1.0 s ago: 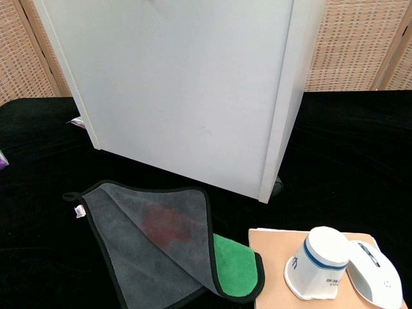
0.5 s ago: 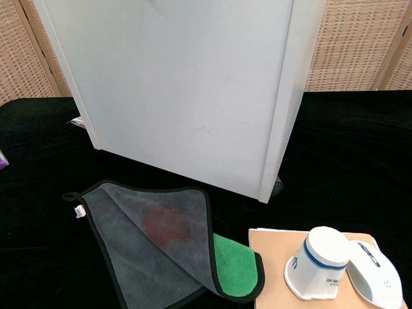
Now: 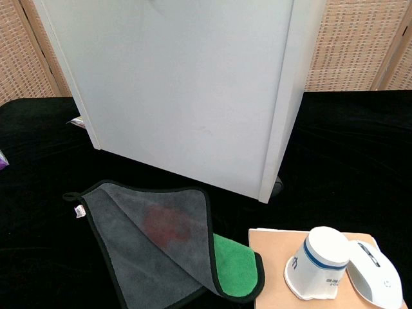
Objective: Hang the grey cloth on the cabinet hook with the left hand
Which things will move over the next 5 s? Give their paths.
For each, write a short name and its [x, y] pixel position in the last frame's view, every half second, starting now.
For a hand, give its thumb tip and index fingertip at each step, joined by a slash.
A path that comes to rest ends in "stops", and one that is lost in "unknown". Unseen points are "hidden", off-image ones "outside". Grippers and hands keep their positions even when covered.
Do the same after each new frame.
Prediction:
grey and green cloth: [169, 243] [169, 243] [169, 243] [169, 243] [171, 245] [173, 246] [172, 245] [168, 231] [146, 188] [144, 136] [167, 138]
left robot hand: outside [11, 206]/[49, 159] [60, 214]/[98, 168] [80, 217]/[117, 176] [86, 221]/[115, 191] [98, 211]/[110, 199] [99, 201]/[105, 195] [100, 163]/[106, 155] [102, 92]/[109, 83] [129, 38]/[136, 29] [148, 21]/[155, 12]

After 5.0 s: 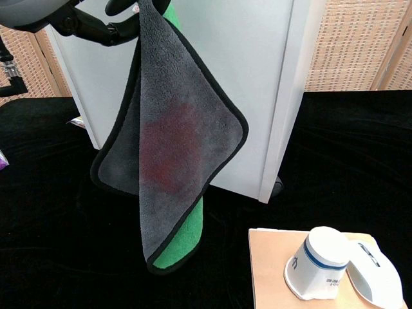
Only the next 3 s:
grey and green cloth: [167, 138] [180, 127] [187, 131] [192, 127] [185, 145] [177, 158] [174, 158]
left robot hand: [148, 21]/[155, 12] [162, 21]/[169, 12] [172, 23]/[180, 14] [178, 17]/[185, 8] [165, 62]/[191, 36] [110, 108]/[159, 32] [55, 113]/[100, 0]

